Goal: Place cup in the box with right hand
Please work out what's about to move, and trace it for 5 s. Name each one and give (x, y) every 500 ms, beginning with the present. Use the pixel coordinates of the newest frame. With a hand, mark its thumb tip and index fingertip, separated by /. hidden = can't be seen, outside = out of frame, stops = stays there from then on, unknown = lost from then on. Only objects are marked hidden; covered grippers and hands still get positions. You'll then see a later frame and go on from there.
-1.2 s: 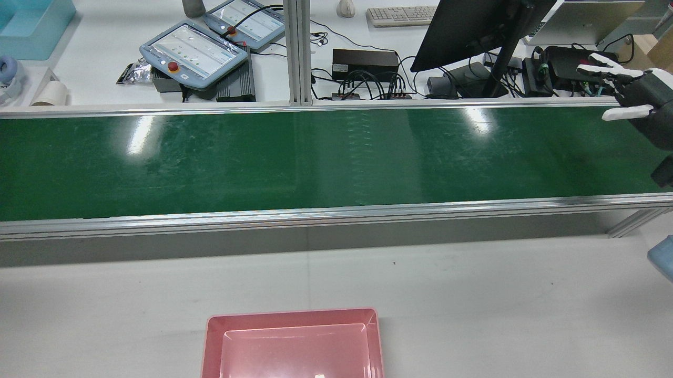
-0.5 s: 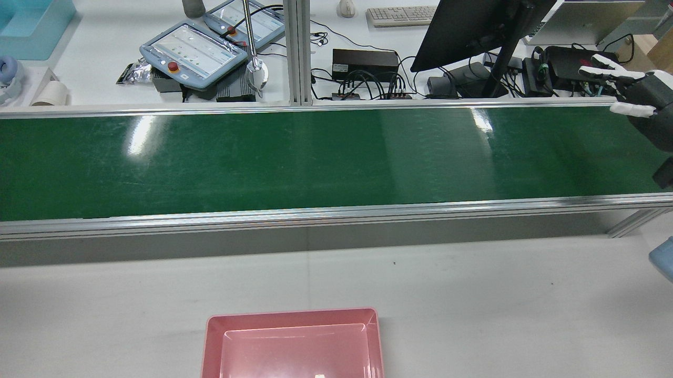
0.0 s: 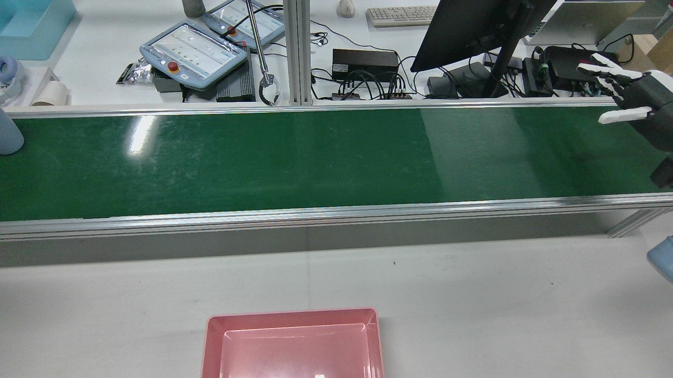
blue plastic cup: (0, 125) (45, 123) (98, 121) (155, 119) (209, 117) (262, 116) (313, 115) (365, 114) (416, 113) (461, 112) (505, 111)
right robot hand: (599, 120)/(578, 65) (583, 111)/(571, 66) (576, 110)/(558, 69) (566, 104)/(555, 68) (566, 110)/(551, 71) (565, 115)/(547, 74) (558, 114)/(543, 76) (550, 113)/(538, 78) (546, 122)/(530, 85) (542, 127)/(524, 90) (537, 129)/(518, 94)

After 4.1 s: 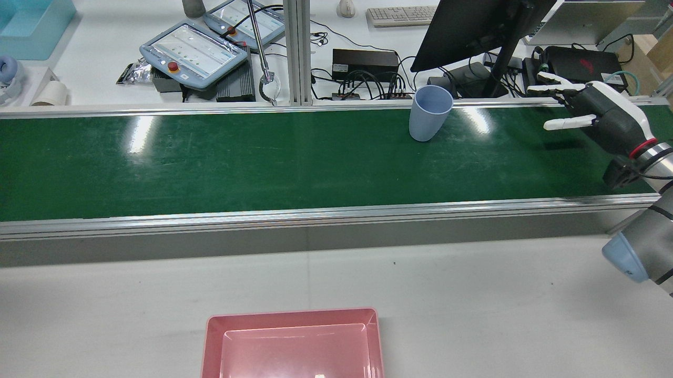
blue plastic cup: (430, 112) (474, 112) (518, 111) (544, 104) (531, 84) (510, 81) (435, 203) (359, 325) (347, 372) (358, 377) (360, 377)
right robot hand: (545, 126)/(528, 88) (540, 128)/(522, 91) (536, 129)/(516, 94) (528, 124)/(506, 91) (512, 105)/(489, 75) (490, 103)/(463, 72) (425, 222)/(376, 168) (360, 340)/(290, 264) (368, 309)/(312, 232) (464, 193)/(433, 128) (546, 125)/(524, 66)

